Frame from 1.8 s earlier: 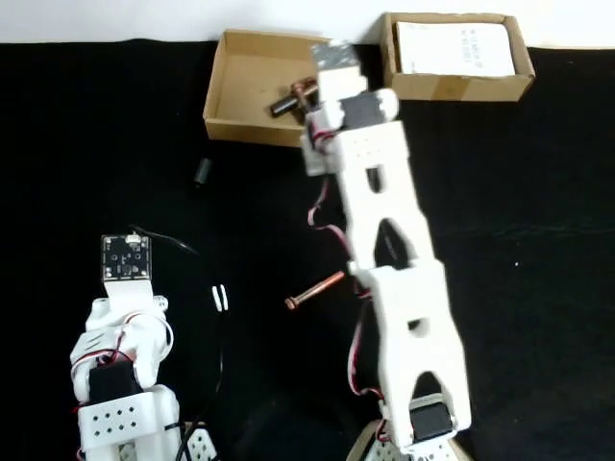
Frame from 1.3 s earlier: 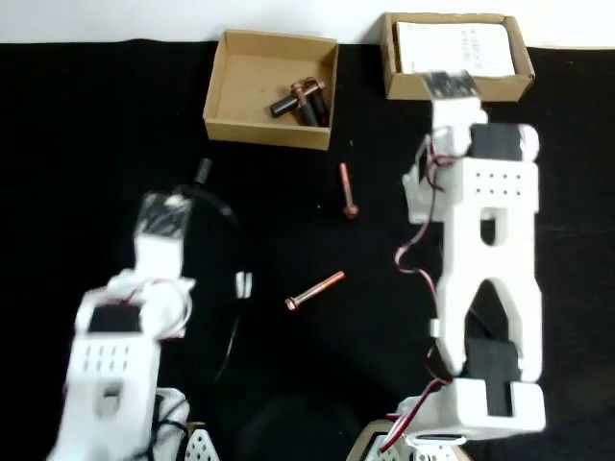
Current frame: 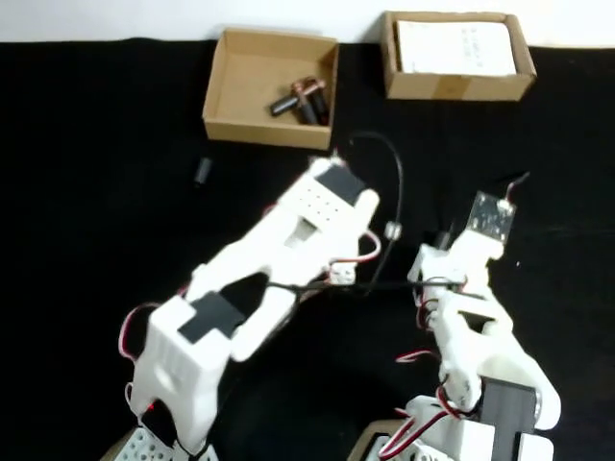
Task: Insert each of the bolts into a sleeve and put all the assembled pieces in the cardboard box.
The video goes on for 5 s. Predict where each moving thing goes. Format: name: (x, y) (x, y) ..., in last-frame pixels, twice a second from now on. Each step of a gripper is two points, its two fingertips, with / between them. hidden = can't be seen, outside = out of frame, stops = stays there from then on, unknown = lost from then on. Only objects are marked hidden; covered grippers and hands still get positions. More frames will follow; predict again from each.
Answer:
copper bolt: (314, 291) (320, 259) (325, 227) (329, 208) (329, 208) (329, 208) (329, 208) (329, 208) (307, 224) hidden (258, 175)
black sleeve: (440, 244) (440, 244) (440, 244) (441, 241) (444, 229) (447, 225) (450, 235) (450, 243) (449, 245) (443, 222) (382, 220)
left gripper: (301, 271)/(326, 279) (291, 250)/(317, 250) (282, 229)/(308, 220) (276, 212)/(303, 199) (289, 202)/(316, 189) (298, 197)/(324, 184) (301, 200)/(323, 186) (302, 199)/(320, 187) (296, 208)/(307, 204) (282, 232)/(292, 235) (253, 161)/(265, 163)
right gripper: (430, 242)/(449, 249) (430, 242)/(449, 249) (430, 242)/(449, 249) (431, 240)/(449, 247) (431, 230)/(451, 238) (432, 228)/(454, 237) (434, 237)/(458, 248) (433, 245)/(458, 256) (432, 247)/(457, 258) (427, 227)/(452, 236) (369, 229)/(393, 231)

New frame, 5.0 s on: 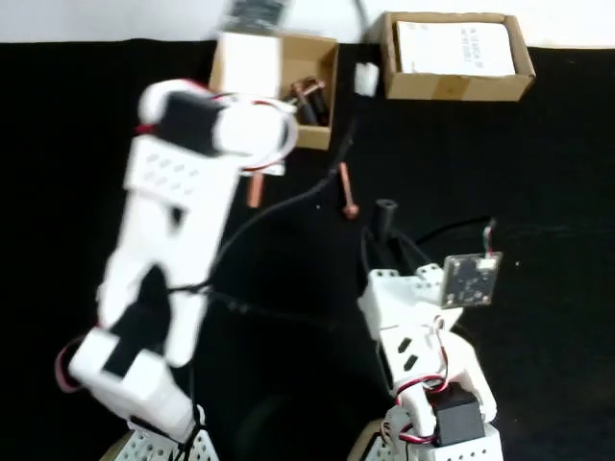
copper bolt: (258, 175) (184, 229) (170, 302) (163, 301) stops
black sleeve: (382, 220) (330, 278) (335, 268) hidden hidden hidden hidden hidden (318, 300) (320, 301) (322, 303)
left gripper: (253, 161)/(265, 163) (177, 217)/(189, 216) (163, 291)/(175, 290) (156, 292)/(167, 290) stops
right gripper: (369, 229)/(393, 231) (319, 288)/(341, 284) (324, 279)/(347, 276) (332, 284)/(352, 279) (314, 300)/(332, 294) (310, 307)/(329, 299) (310, 304)/(329, 297) (310, 304)/(329, 297) (301, 295)/(331, 282) (306, 299)/(331, 288) (310, 302)/(332, 293)

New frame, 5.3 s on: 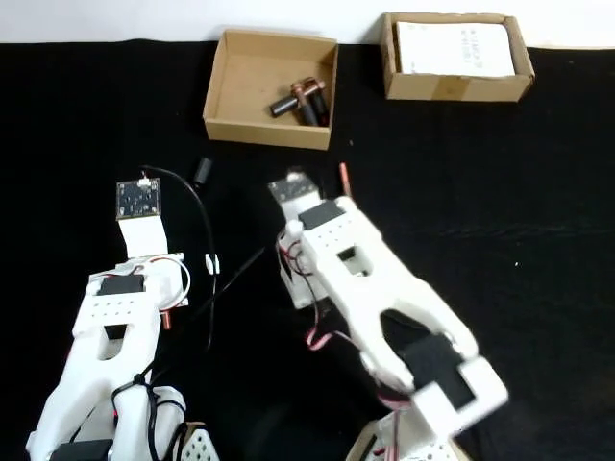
copper bolt: (163, 301) (174, 237) (199, 151) (254, 153) (314, 180) (319, 188) (323, 195) (316, 230) (328, 240) (346, 189) (324, 114)
black sleeve: (323, 304) hidden (317, 258) (309, 236) (310, 241) (312, 245) (313, 250) (313, 255) (328, 248) (345, 200) (325, 125)
left gripper: (156, 292)/(167, 290) (166, 229)/(179, 229) (186, 140)/(204, 143) (234, 129)/(258, 137) (305, 166)/(325, 177) (312, 177)/(329, 187) (318, 188)/(333, 197) (302, 225)/(327, 244) (242, 215)/(265, 231) (143, 196)/(155, 198) (120, 247)/(133, 248)
right gripper: (313, 304)/(332, 296) (315, 274)/(337, 265) (304, 262)/(329, 252) (296, 241)/(321, 227) (297, 247)/(321, 237) (299, 251)/(323, 239) (301, 255)/(325, 241) (300, 256)/(325, 243) (314, 245)/(340, 234) (328, 191)/(358, 183) (308, 116)/(337, 112)

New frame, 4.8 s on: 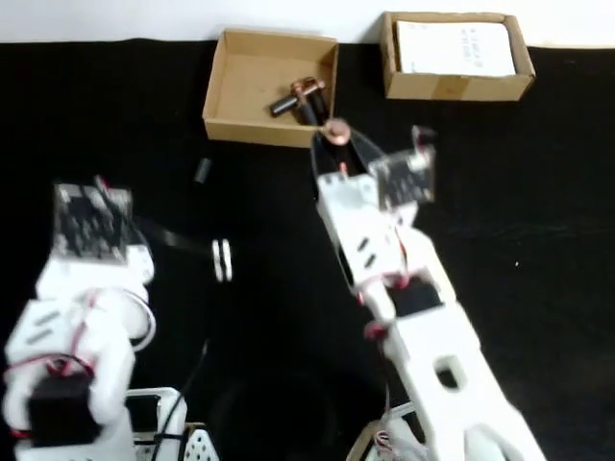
copper bolt: (336, 136) (307, 80) hidden hidden hidden (309, 123) stops
black sleeve: (336, 148) (307, 90) (294, 100) hidden hidden (297, 123) stops
left gripper: (108, 240)/(121, 241) (138, 257)/(151, 257) (126, 256)/(138, 255) (105, 264)/(117, 260) (85, 272)/(96, 266) (90, 277)/(101, 271) (85, 279)/(95, 272) stops
right gripper: (319, 137)/(350, 132) (292, 85)/(318, 82) (283, 98)/(307, 91) (257, 81)/(282, 73) (231, 63)/(258, 56) (199, 157)/(229, 153) (194, 173)/(217, 170) (201, 170)/(220, 169) (216, 188)/(235, 187) (232, 221)/(251, 218) (247, 239)/(264, 235)

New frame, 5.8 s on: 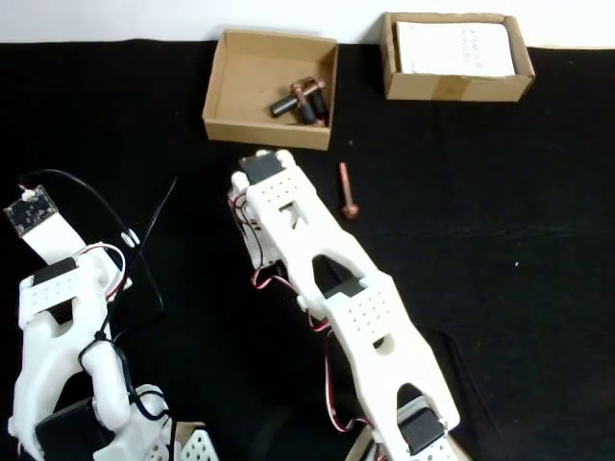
left gripper: (85, 279)/(95, 272) (103, 291)/(113, 285) (119, 336)/(131, 336) (132, 324)/(142, 329) (138, 292)/(150, 297) (175, 252)/(190, 257) (305, 198)/(327, 203) (314, 197)/(336, 199) (322, 196)/(344, 196) (329, 196)/(346, 194) (302, 219)/(314, 222)
right gripper: (269, 268)/(286, 262) (272, 266)/(289, 260) (293, 283)/(310, 278) (311, 308)/(329, 300) (388, 241)/(407, 240) (459, 188)/(479, 194) (495, 193)/(514, 203) (479, 190)/(498, 200) (463, 188)/(482, 197) (451, 186)/(470, 194) (451, 186)/(470, 194)

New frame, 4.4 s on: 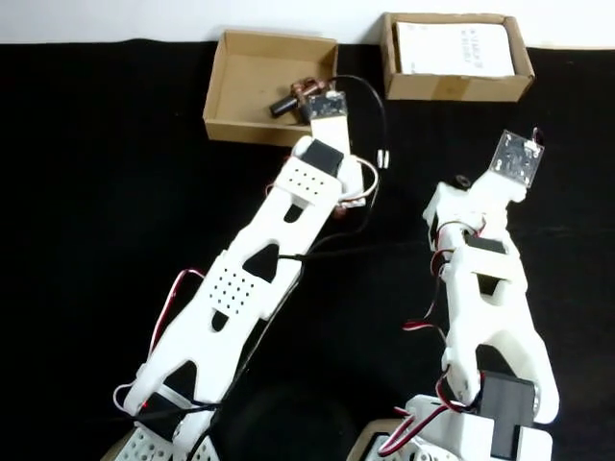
copper bolt: (338, 191) hidden hidden (236, 266) (237, 270) (237, 270) (237, 269) (236, 268) (234, 250) (230, 220) (228, 196)
left gripper: (329, 195)/(351, 193) (309, 213)/(320, 216) (263, 241)/(272, 249) (223, 249)/(230, 262) (221, 238)/(231, 246) (224, 241)/(237, 235) (219, 234)/(232, 225) (212, 225)/(225, 217) (207, 215)/(221, 206) (205, 205)/(218, 195) (204, 197)/(216, 185)

